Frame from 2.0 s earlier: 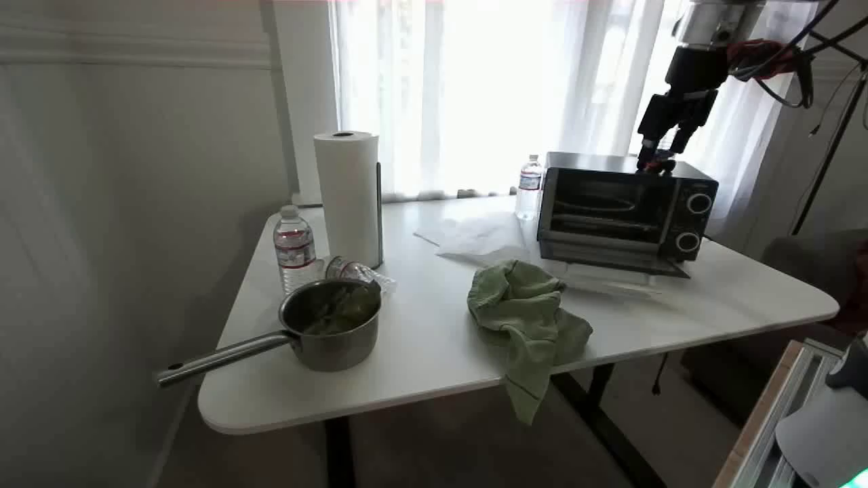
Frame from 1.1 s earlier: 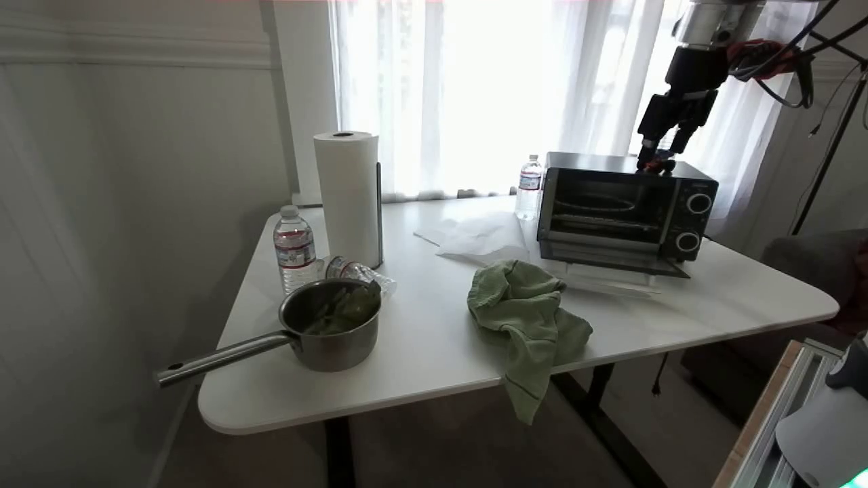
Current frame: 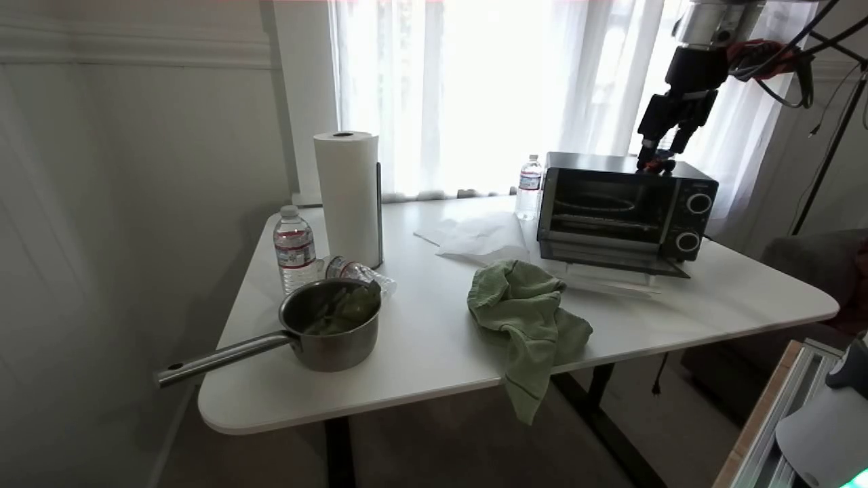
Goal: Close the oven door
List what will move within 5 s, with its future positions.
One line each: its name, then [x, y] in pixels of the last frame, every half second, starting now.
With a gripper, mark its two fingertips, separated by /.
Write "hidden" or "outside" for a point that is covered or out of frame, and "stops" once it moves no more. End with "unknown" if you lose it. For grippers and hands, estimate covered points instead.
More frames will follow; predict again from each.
glass oven door with silver handle: [613, 264] [613, 264] [613, 264] [613, 264] [613, 264] [613, 264] [613, 264] [613, 264] [613, 264] [613, 255] [613, 243]
gripper: [674, 152]/[645, 160] [678, 153]/[650, 169] [650, 148]/[631, 178] [617, 200]/[607, 233] [615, 209]/[606, 241] [608, 225]/[600, 260] [606, 232]/[596, 269] [602, 237]/[590, 274] [599, 230]/[584, 266] [597, 229]/[582, 265] [598, 204]/[582, 241]

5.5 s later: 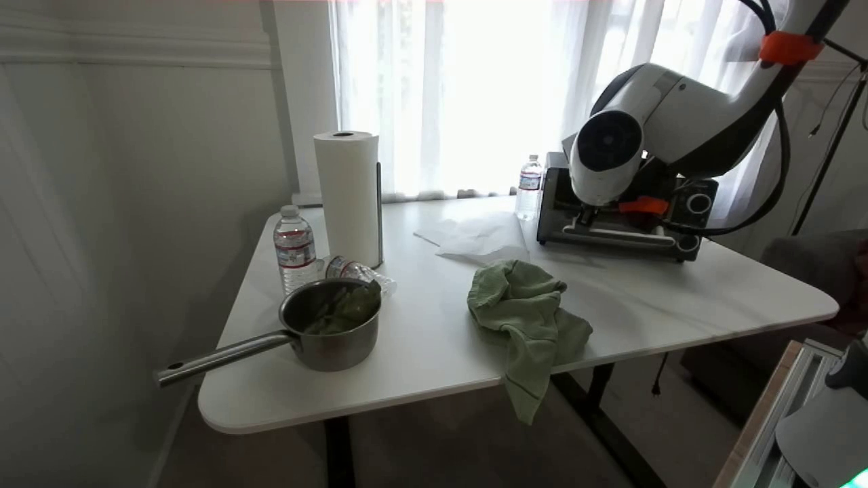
glass oven door with silver handle: [613, 230] [612, 224] [612, 236] [613, 257] [613, 264] [613, 264] [613, 264] [613, 264] [613, 264] [614, 257] [613, 239]
gripper: [601, 183]/[584, 220] [604, 145]/[584, 184] [610, 140]/[590, 179] [608, 183]/[595, 221] [614, 217]/[608, 254] [613, 230]/[610, 268] [605, 227]/[600, 264] [599, 233]/[593, 270] [593, 228]/[586, 265] [590, 220]/[582, 258] [590, 196]/[580, 234]

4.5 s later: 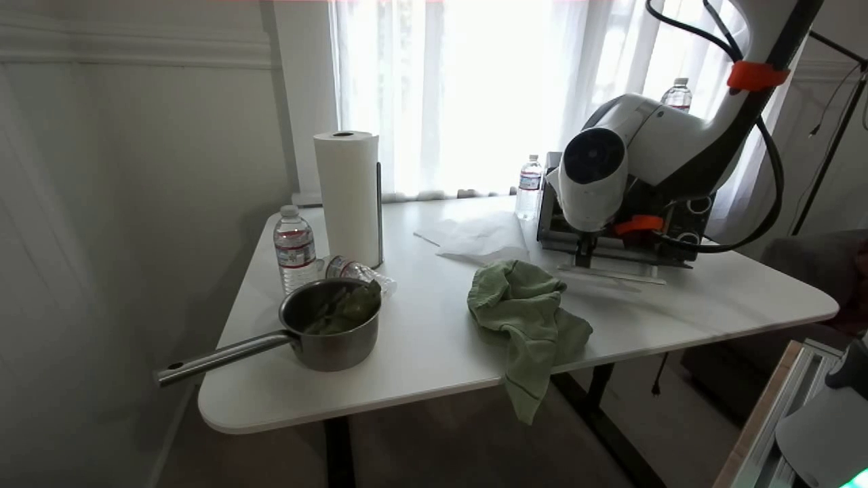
glass oven door with silver handle: [614, 256] [613, 238] [612, 225] [610, 218] [610, 217] [610, 217] [610, 217] [610, 216] stops
gripper: [590, 219]/[582, 256] [591, 194]/[581, 232] [595, 173]/[583, 212] [599, 149]/[584, 188] [611, 145]/[595, 183] [613, 146]/[597, 184] [612, 141]/[596, 180] [612, 140]/[596, 179] [613, 133]/[596, 172] [607, 126]/[589, 165] [603, 123]/[584, 163]

